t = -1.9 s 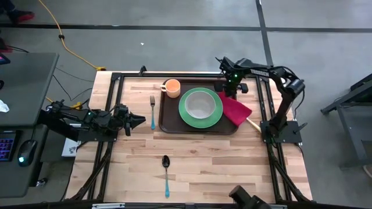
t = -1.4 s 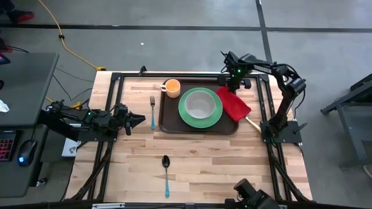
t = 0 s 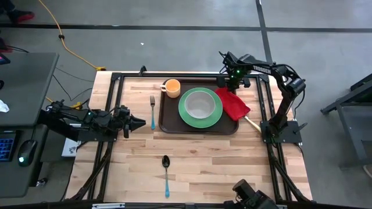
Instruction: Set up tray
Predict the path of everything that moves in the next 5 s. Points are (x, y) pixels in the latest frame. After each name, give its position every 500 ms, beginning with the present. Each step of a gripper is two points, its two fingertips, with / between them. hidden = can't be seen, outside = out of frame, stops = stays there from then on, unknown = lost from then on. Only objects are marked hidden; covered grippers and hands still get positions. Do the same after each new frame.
robot's right gripper: (227, 91)/(227, 91) (226, 89)/(228, 89) (226, 92)/(230, 92) (233, 102)/(237, 101) (233, 109)/(236, 106) (233, 113)/(236, 110) (233, 120)/(237, 118) (232, 122)/(236, 120) (232, 120)/(235, 117) (232, 121)/(235, 119) (231, 121)/(232, 120)

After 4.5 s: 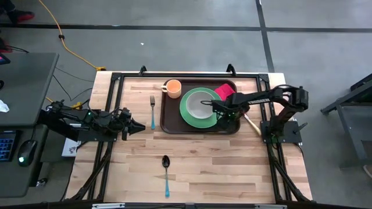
red cloth napkin: (232, 102) (231, 102) (231, 102) (230, 105) (228, 107) stops
robot's right gripper: (232, 121)/(235, 119) (231, 121)/(232, 120) (229, 121)/(229, 121) (225, 124)/(225, 124) (219, 125)/(219, 125) (217, 125)/(217, 125) (217, 127)/(219, 126) (219, 126)/(221, 125) (235, 125)/(237, 125) (245, 123)/(247, 122) (242, 121)/(245, 121)

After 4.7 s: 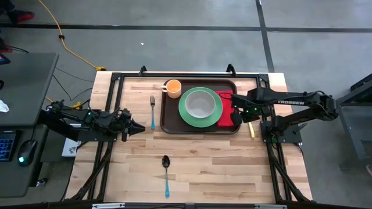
robot's left gripper: (145, 128)/(145, 130) (144, 127)/(145, 130) (145, 121)/(146, 123) (145, 121)/(146, 123) (145, 119)/(146, 120) (145, 117)/(146, 118) (146, 116)/(147, 118) (146, 116)/(147, 118) (146, 116)/(147, 118) (145, 113)/(146, 114) (149, 112)/(151, 114)
robot's right gripper: (246, 122)/(248, 122) (242, 120)/(244, 120) (244, 114)/(246, 113) (247, 106)/(249, 105) (252, 101)/(254, 100) (258, 97)/(259, 96) (260, 94)/(261, 94) (260, 93)/(261, 93) (253, 94)/(254, 94) (242, 99)/(242, 99) (239, 100)/(239, 100)

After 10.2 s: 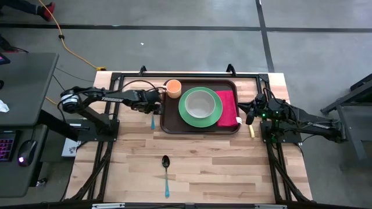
fork with teal handle: (153, 112) (153, 112) (153, 112) (153, 112) (152, 112) (151, 113) (149, 114) (150, 114) (152, 116) (163, 106) (179, 99)
robot's left gripper: (149, 110)/(158, 111) (150, 109)/(158, 111) (147, 111)/(156, 112) (149, 113)/(155, 113) (151, 113)/(152, 113) (151, 113)/(151, 113) (150, 113)/(150, 113) (150, 115)/(150, 115) (153, 114)/(153, 114) (164, 101)/(164, 101) (180, 94)/(180, 94)
robot's right gripper: (237, 105)/(237, 105) (237, 105)/(237, 105) (237, 106)/(237, 105) (237, 106)/(237, 105) (237, 106)/(237, 105) (237, 106)/(237, 105) (236, 108)/(236, 108) (236, 109)/(236, 109) (234, 109)/(234, 109) (227, 110)/(227, 109) (222, 110)/(222, 109)

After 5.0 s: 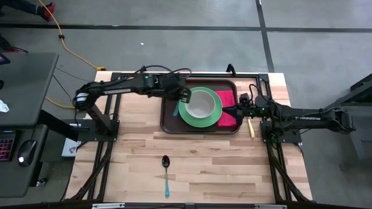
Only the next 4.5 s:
fork with teal handle: (179, 99) (189, 99) (199, 98) (203, 98) (203, 98) (203, 98) (204, 97) (205, 96) (205, 95) (206, 92)
robot's left gripper: (180, 94)/(180, 94) (198, 92)/(199, 92) (205, 93)/(205, 93) (205, 93)/(205, 93) (204, 92)/(204, 92) (204, 92)/(204, 92) (205, 91)/(205, 91) (205, 91)/(205, 91) (204, 91)/(205, 92) (202, 91)/(205, 92)
robot's right gripper: (222, 110)/(222, 109) (222, 104)/(222, 103) (219, 97)/(220, 95) (210, 91)/(211, 88) (205, 90)/(206, 88) (204, 90)/(205, 88) (204, 89)/(205, 88) stops

